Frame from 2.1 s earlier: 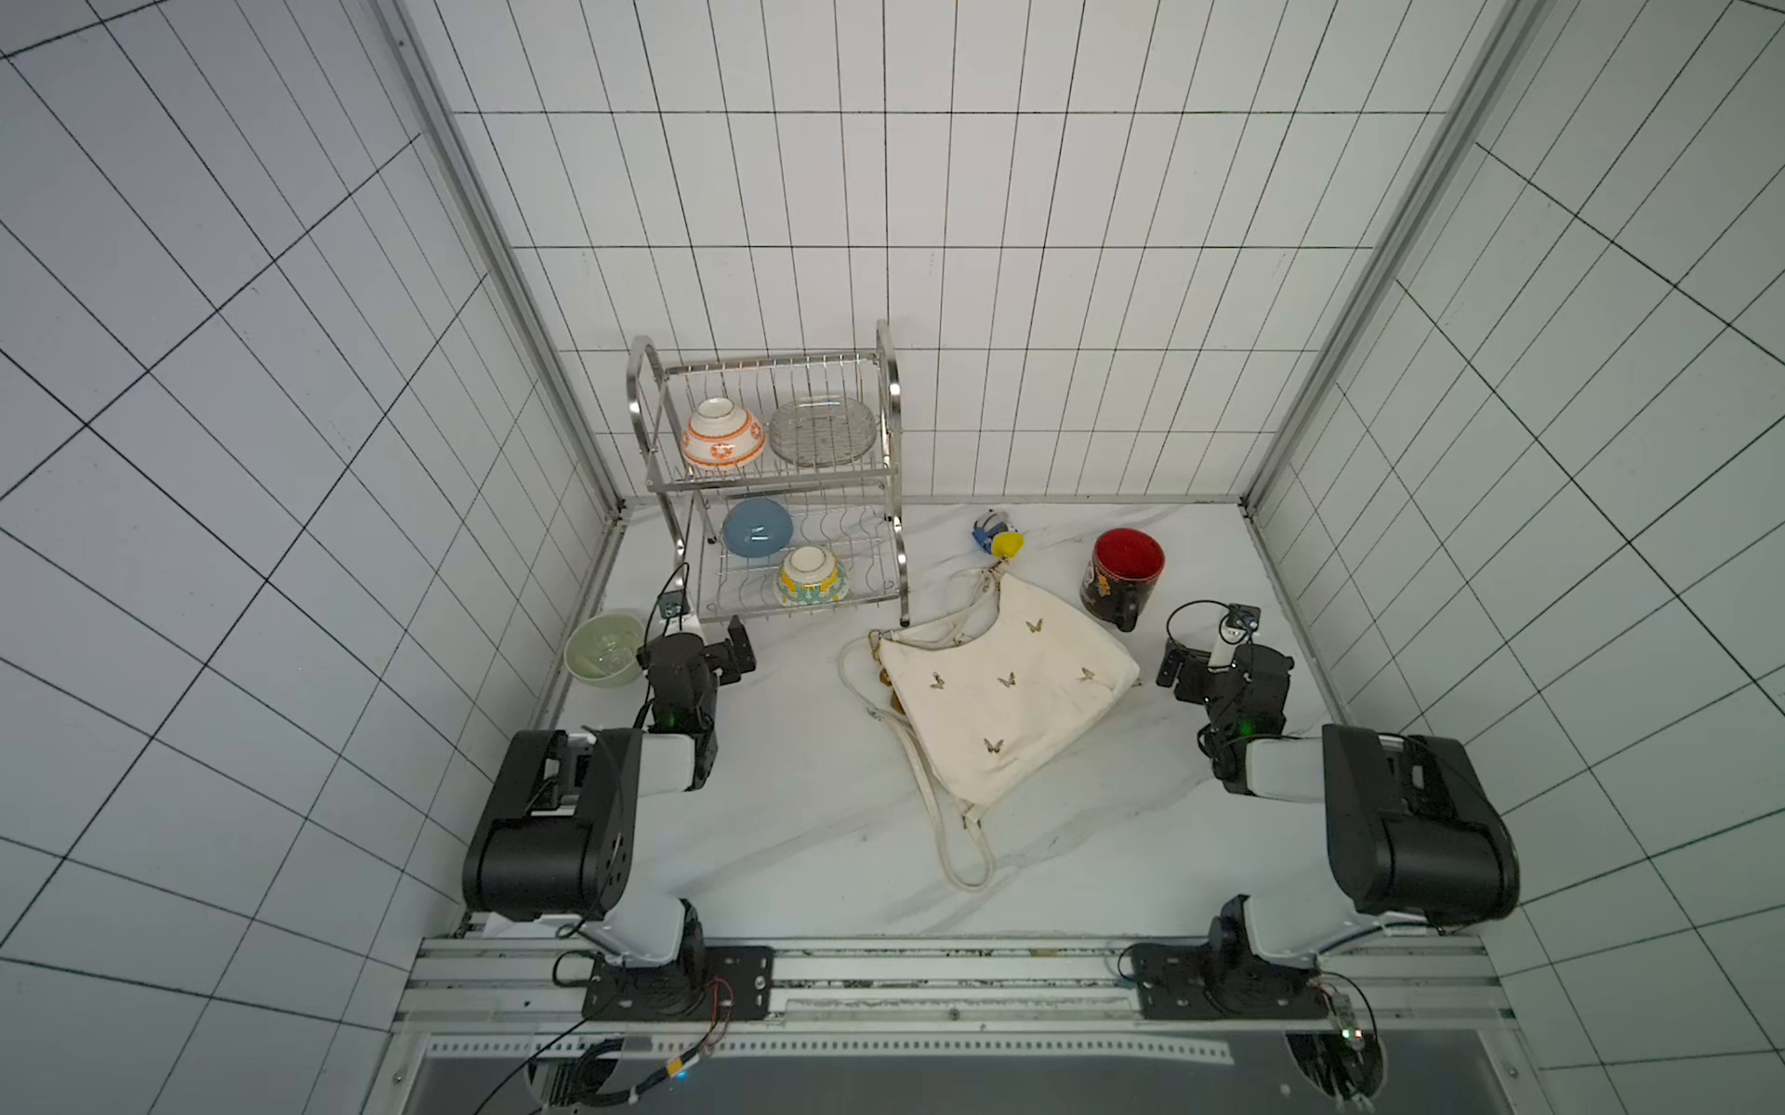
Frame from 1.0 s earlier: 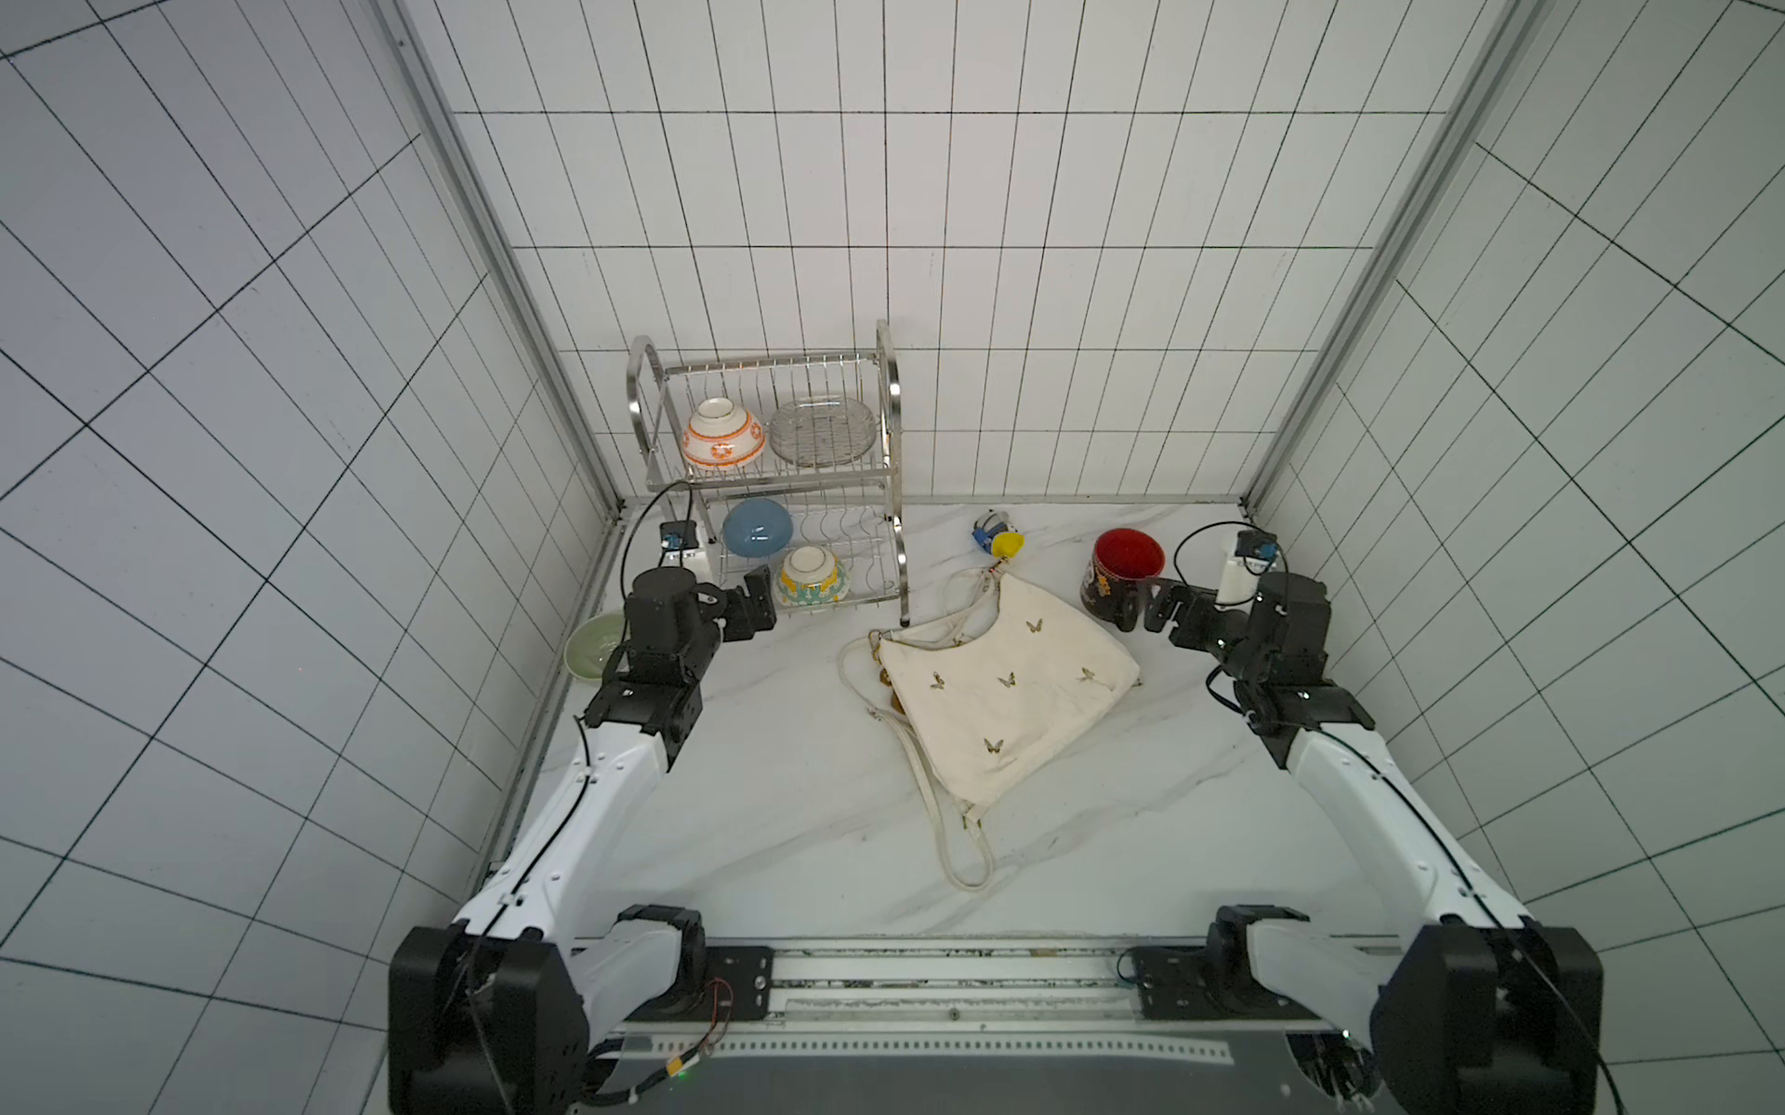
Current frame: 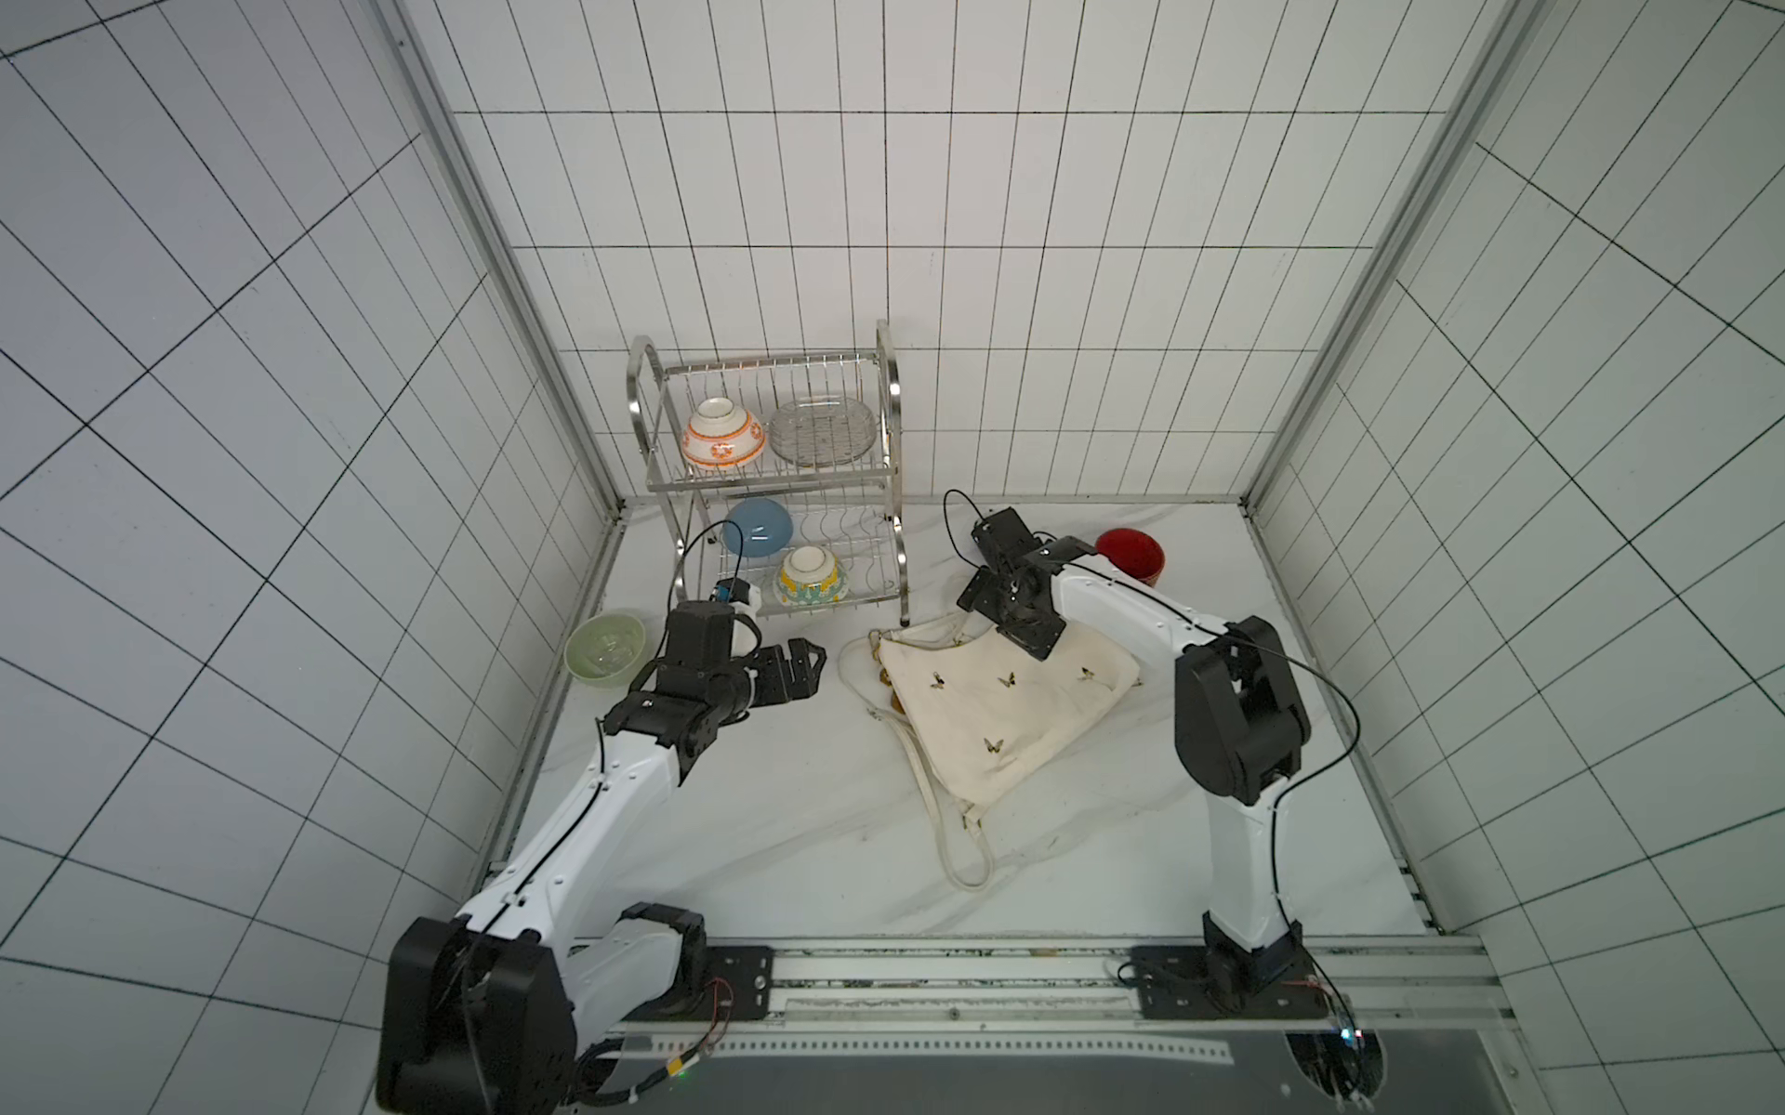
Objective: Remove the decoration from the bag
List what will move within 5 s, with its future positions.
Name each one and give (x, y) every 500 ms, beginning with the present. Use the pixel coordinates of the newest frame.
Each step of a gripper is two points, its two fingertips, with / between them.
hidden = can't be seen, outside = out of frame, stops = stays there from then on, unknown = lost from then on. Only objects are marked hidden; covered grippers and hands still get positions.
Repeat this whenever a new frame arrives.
cream shoulder bag with butterflies: (999, 689) (999, 689) (999, 689) (993, 685) (985, 670) (978, 660) (974, 671) (967, 687) (965, 703) (964, 718) (962, 734)
yellow and blue keychain charm: hidden (996, 538) (996, 538) (981, 544) (945, 563) (936, 571) (932, 581) (925, 597) (922, 609) (932, 615) (942, 621)
robot's left gripper: (760, 666)/(821, 656) (769, 686)/(827, 673) (776, 690)/(833, 677) (777, 691)/(833, 679) (778, 637)/(835, 634) (780, 556)/(839, 559) (871, 585)/(918, 559) (903, 582)/(939, 537) (942, 578)/(961, 534) (962, 584)/(975, 558) (972, 602)/(978, 597)
robot's right gripper: (978, 606)/(1031, 641) (960, 608)/(1008, 640) (974, 630)/(1000, 645) (988, 641)/(991, 643) (994, 568)/(997, 569) (993, 574)/(996, 575) (976, 581)/(979, 582) (968, 591)/(971, 592) (969, 614)/(971, 614) (962, 628)/(965, 627) (965, 647)/(967, 645)

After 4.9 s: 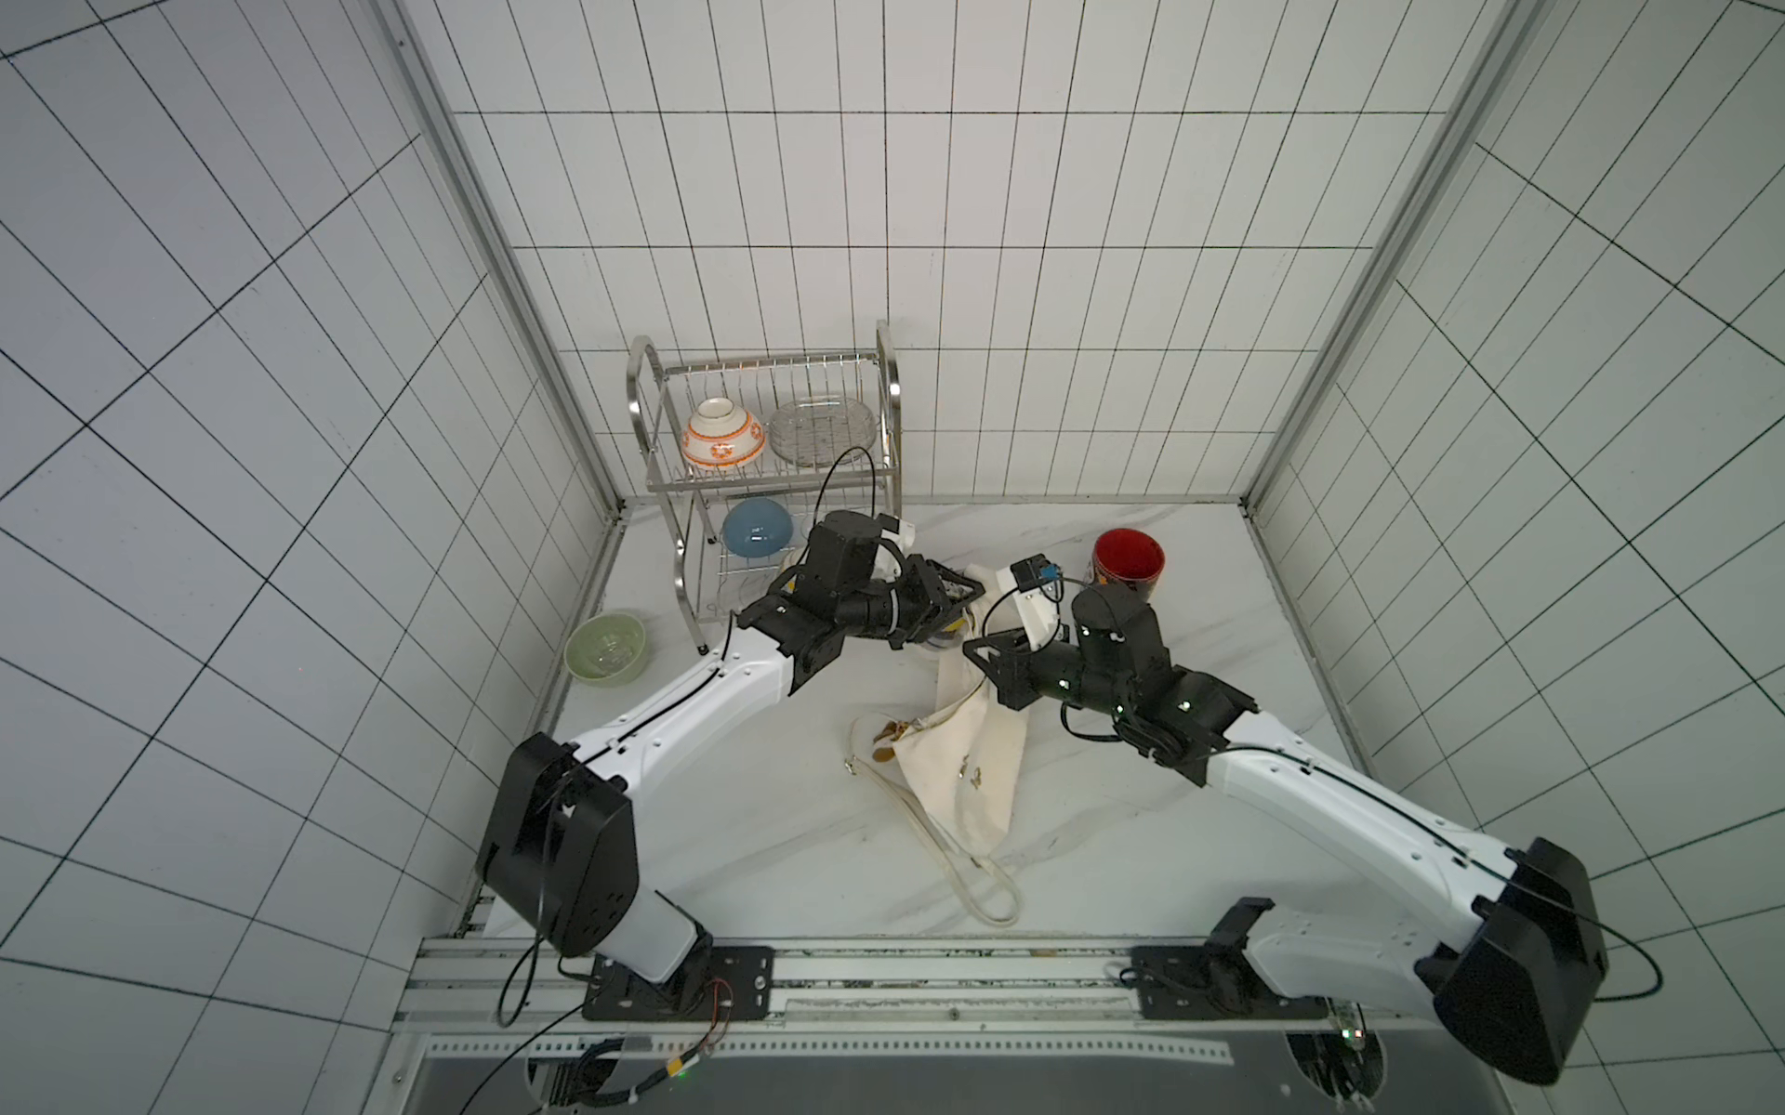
cream shoulder bag with butterflies: (962, 733) (959, 736) (912, 718) (851, 679) (862, 703) (872, 728) (878, 741) (881, 751) stops
yellow and blue keychain charm: (943, 622) (940, 619) hidden hidden hidden (946, 644) (939, 651) (947, 667) (943, 679) stops
robot's left gripper: (970, 605)/(982, 591) (964, 603)/(965, 602) (919, 612)/(921, 613) (900, 601)/(901, 604) (920, 659)/(922, 662) (931, 663)/(932, 666) (927, 671)/(929, 674) (909, 667)/(934, 716) (831, 621)/(866, 672) (903, 628)/(914, 686) (936, 656)/(940, 699)
robot's right gripper: (964, 647)/(967, 646) (962, 652)/(965, 651) (1013, 642)/(1037, 624) (1010, 602)/(1027, 584) (999, 635)/(1005, 621) (960, 659)/(964, 648) (953, 670)/(955, 661) (957, 697)/(958, 691) (962, 709)/(963, 701) stops

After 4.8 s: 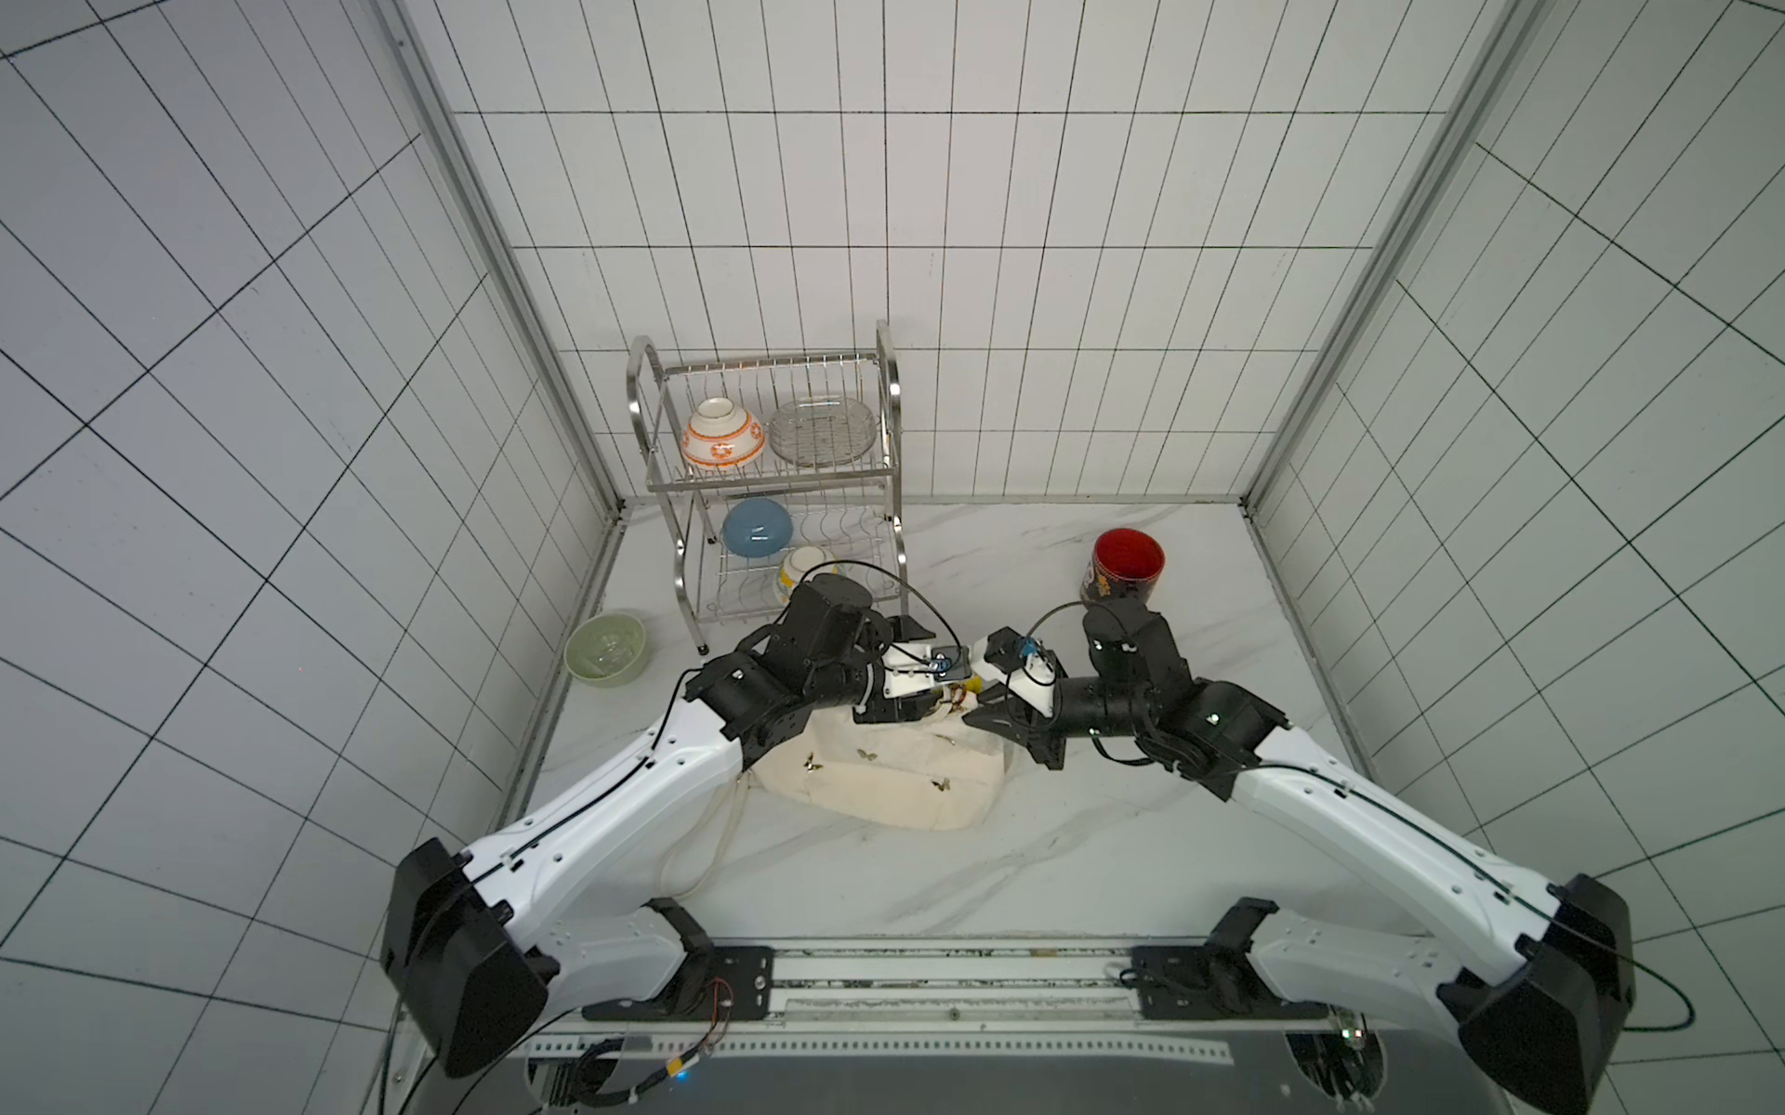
yellow and blue keychain charm: (951, 680) (953, 680) (947, 653) (941, 665) (947, 670) (955, 672) (963, 674) (963, 679) (972, 691) (985, 703) (993, 712)
robot's left gripper: (933, 638)/(939, 692) (952, 672)/(954, 695) (930, 652)/(930, 654) (918, 628)/(922, 640) (919, 633)/(920, 637) (924, 620)/(925, 623) stops
robot's right gripper: (963, 719)/(965, 711) (963, 721)/(965, 713) (964, 706)/(966, 698) (960, 703)/(962, 697) (957, 706)/(959, 699) (957, 714)/(965, 694) (1006, 675)/(1016, 644) (949, 696)/(953, 666) (949, 696)/(949, 691) (987, 694)/(988, 689) (981, 701)/(983, 694)

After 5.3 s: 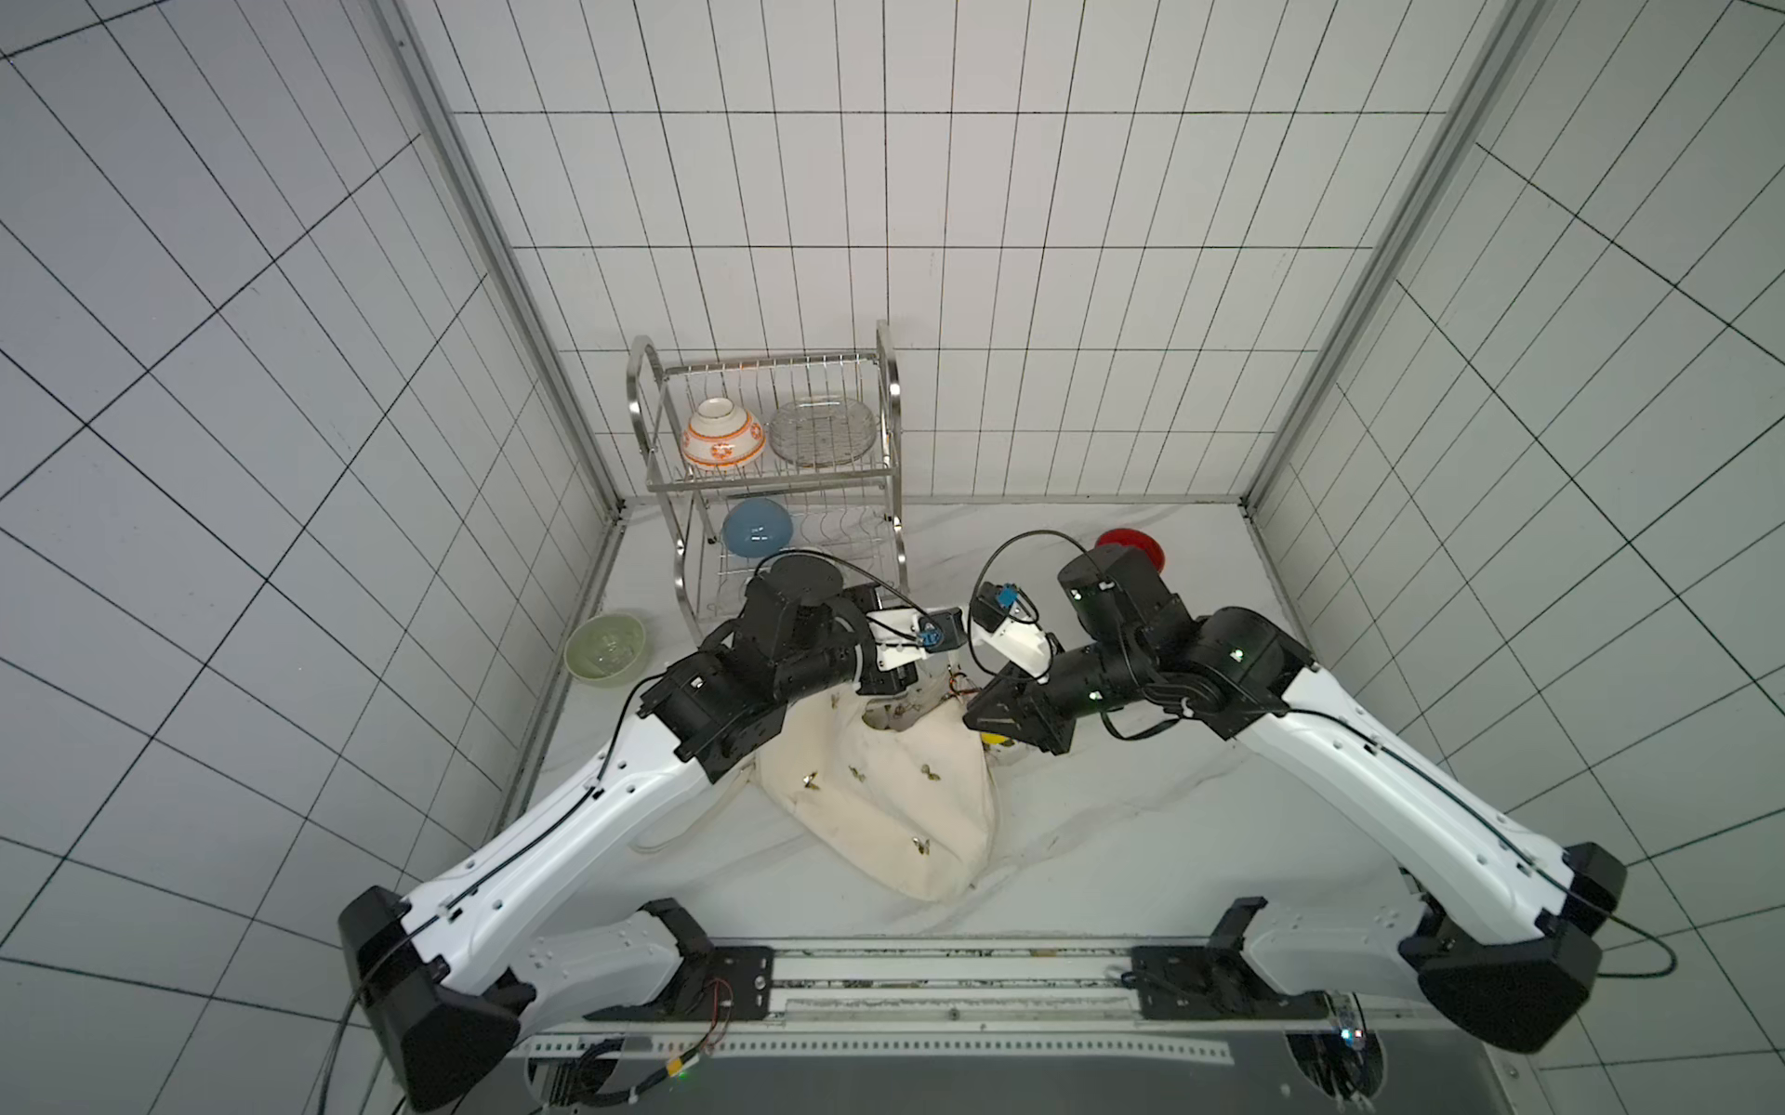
robot's right gripper: (965, 724)/(969, 714) (977, 720)/(985, 704) (976, 683)/(990, 658) (955, 692)/(968, 662) (952, 687)/(964, 662) (954, 683)/(966, 659) (953, 676)/(963, 656) (950, 678)/(959, 660) (952, 673)/(956, 665) (946, 686)/(956, 665) (940, 687)/(953, 661)

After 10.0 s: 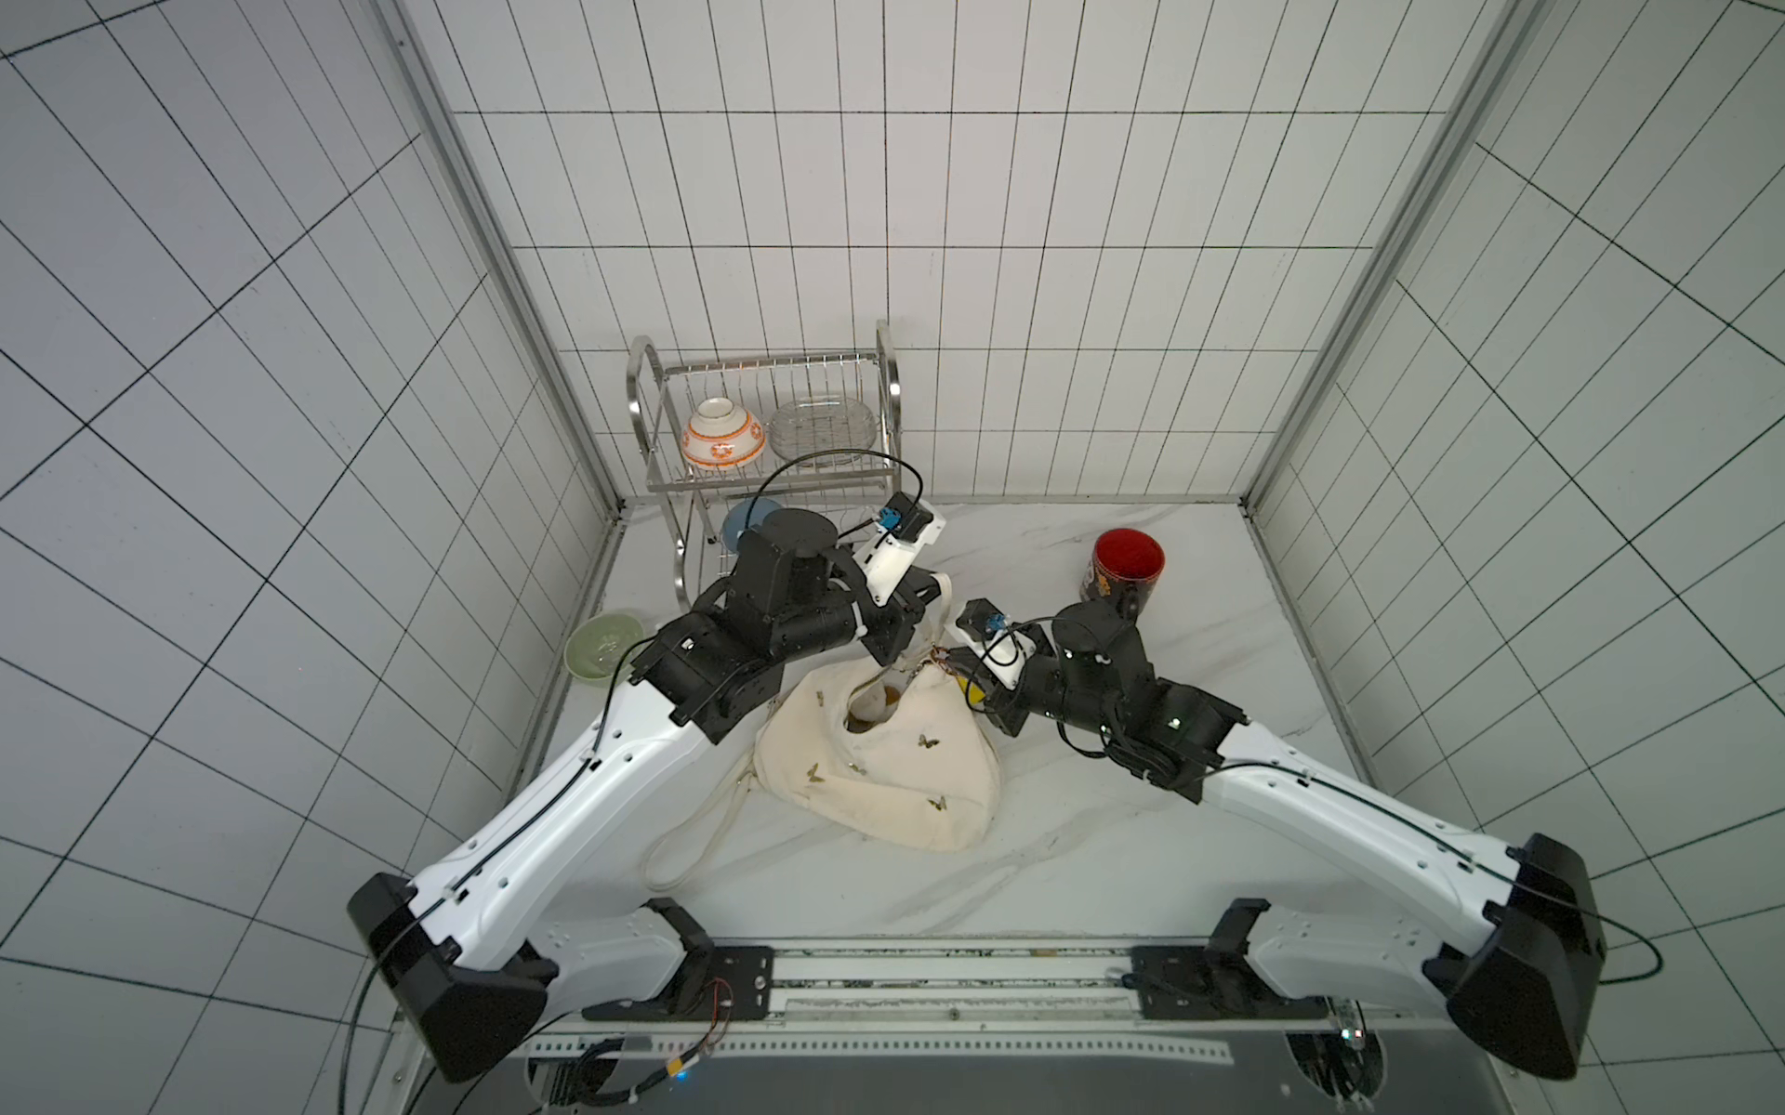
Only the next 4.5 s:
robot's left gripper: (941, 581)/(943, 583) (913, 578)/(929, 595) (890, 615)/(914, 634) (946, 660)/(967, 663) (950, 663)/(953, 663) (940, 644)/(942, 644) (931, 628)/(934, 627) stops
robot's right gripper: (950, 657)/(952, 655) (962, 670)/(962, 670) (960, 684)/(960, 684) (960, 685)/(960, 684) (958, 690)/(958, 690) (957, 681)/(968, 663) (961, 679)/(978, 646) (942, 674)/(958, 643) (934, 666)/(950, 637) (924, 664)/(941, 637)

